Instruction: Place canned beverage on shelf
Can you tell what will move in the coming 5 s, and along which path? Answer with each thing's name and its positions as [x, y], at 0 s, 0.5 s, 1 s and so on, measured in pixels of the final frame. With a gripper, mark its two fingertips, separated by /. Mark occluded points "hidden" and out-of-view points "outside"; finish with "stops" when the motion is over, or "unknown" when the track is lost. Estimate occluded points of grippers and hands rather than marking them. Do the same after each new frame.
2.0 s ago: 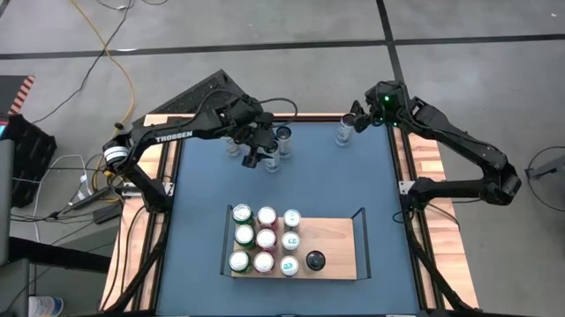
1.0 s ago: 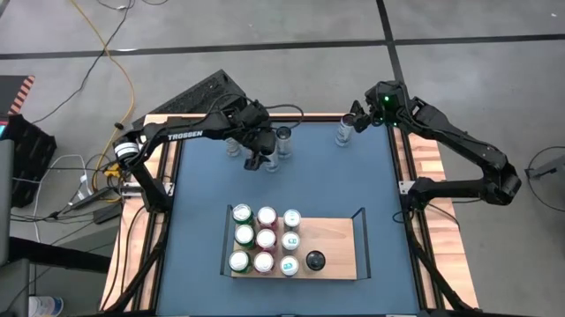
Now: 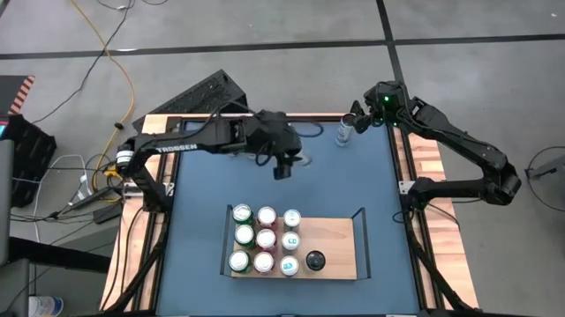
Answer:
silver can with black lid: [297, 154] [319, 178] [334, 216] [341, 233] [345, 244] [344, 252] [341, 255] [341, 258] stops
robot's left gripper: [300, 141]/[302, 157] [315, 162]/[318, 181] [334, 205]/[333, 225] [345, 222]/[345, 243] [347, 238]/[347, 258] [342, 237]/[341, 256] [347, 240]/[345, 260] [345, 246]/[342, 265] [345, 247]/[340, 266] stops
robot's right gripper: [354, 109]/[368, 98] [354, 110]/[368, 98] [356, 114]/[370, 102] [359, 120]/[372, 108] [358, 119]/[372, 108] [357, 120]/[370, 108] stops

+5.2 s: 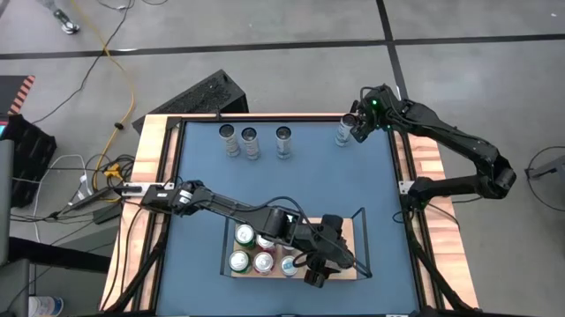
robot's left gripper: [347, 249]/[341, 271] [351, 241]/[345, 264] [335, 187]/[337, 215] [270, 132]/[281, 161] [237, 124]/[246, 152] [229, 127]/[236, 155] [229, 130]/[235, 158] stops
robot's right gripper: [354, 121]/[367, 110] [353, 121]/[365, 108] [366, 154]/[374, 138] [361, 218]/[359, 197] [341, 248]/[344, 225] [334, 264]/[341, 244] [336, 264]/[344, 245] [342, 265]/[347, 248] [345, 269]/[346, 251] [354, 272]/[352, 254] [352, 277]/[349, 258]

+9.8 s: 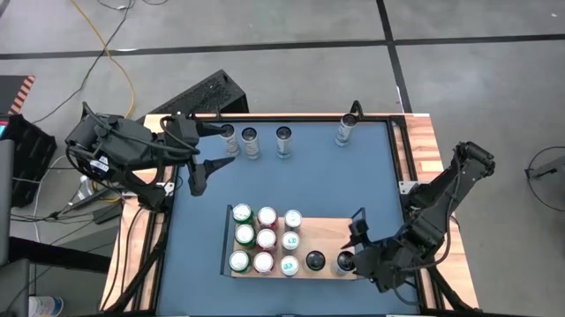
robot's left gripper: [229, 131]/[236, 157] [229, 131]/[236, 157] [229, 131]/[236, 157] [229, 131]/[236, 157] [230, 123]/[240, 148] [268, 119]/[278, 140] [278, 102]/[287, 122] [283, 99]/[285, 118] [257, 106]/[260, 123] [254, 122]/[255, 137] [257, 115]/[259, 132]
robot's right gripper: [353, 273]/[343, 251] [355, 272]/[342, 253] [355, 269]/[340, 253] [359, 266]/[346, 248] [382, 245]/[373, 222] [407, 186]/[399, 165] [410, 157]/[407, 136] [408, 135]/[411, 117] [399, 144]/[404, 125] stops

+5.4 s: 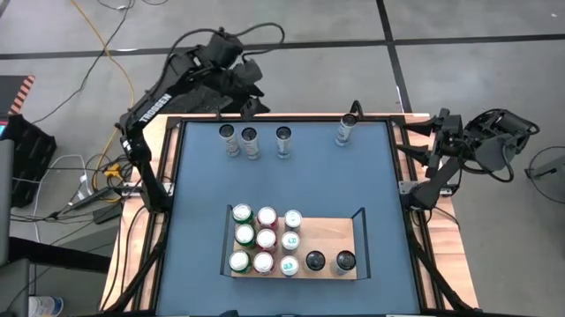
silver can with black lid: [251, 144] [251, 144] [251, 144] [251, 144] [251, 144] [251, 144] [251, 144] [251, 145] [259, 140] [273, 139] [287, 142]
robot's left gripper: [264, 97]/[270, 111] [260, 68]/[264, 88] [251, 83]/[258, 101] [254, 106]/[261, 122] [254, 121]/[255, 138] [253, 126]/[254, 142] [252, 128]/[251, 144] [251, 132]/[251, 145] [256, 128]/[258, 140] [273, 123]/[276, 139] [285, 137]/[289, 154]

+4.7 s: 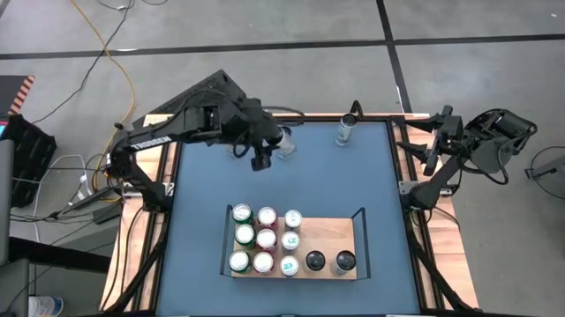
silver can with black lid: [280, 141] [292, 142] [305, 143] [315, 153] [319, 172] [318, 202] [316, 221] [316, 223] stops
robot's left gripper: [276, 127]/[280, 144] [288, 135]/[293, 153] [295, 131]/[301, 149] [302, 135]/[307, 155] [313, 162]/[316, 181] [318, 189]/[319, 208] [316, 201]/[317, 220] [317, 213]/[318, 231] [317, 219]/[317, 237] stops
robot's right gripper: [398, 143]/[404, 124] [398, 142]/[405, 124] [398, 143]/[405, 124] [398, 144]/[404, 126] [398, 144]/[404, 127] [397, 144]/[404, 128] [392, 151]/[399, 135] stops

